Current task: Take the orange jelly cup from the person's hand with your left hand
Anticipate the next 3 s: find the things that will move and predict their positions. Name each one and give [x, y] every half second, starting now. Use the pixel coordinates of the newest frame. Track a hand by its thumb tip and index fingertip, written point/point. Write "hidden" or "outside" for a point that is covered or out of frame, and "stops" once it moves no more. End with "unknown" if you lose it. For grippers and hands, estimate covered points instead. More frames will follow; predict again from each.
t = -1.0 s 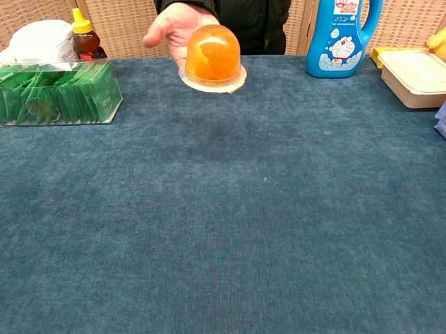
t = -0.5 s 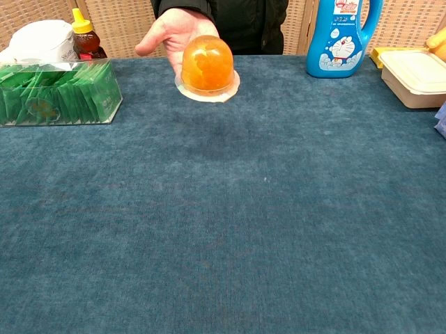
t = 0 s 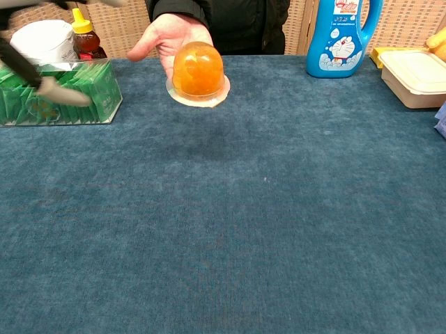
orange jelly cup: [198, 75] [197, 77] [195, 71] [197, 72] [194, 61] [143, 114] [135, 162]
left hand (five-fingered robot hand): [90, 102]/[123, 3] [190, 107]/[219, 29] [195, 108]/[215, 51] [203, 96]/[216, 51] [203, 82]/[215, 38] [148, 132]/[164, 90] [137, 170]/[149, 136]
hand (human hand) on the right: [130, 57]/[182, 93] [128, 61]/[181, 94] [125, 62]/[180, 90] [121, 58]/[179, 90] [128, 48]/[189, 83] [137, 43]/[205, 83] [121, 26]/[195, 77]

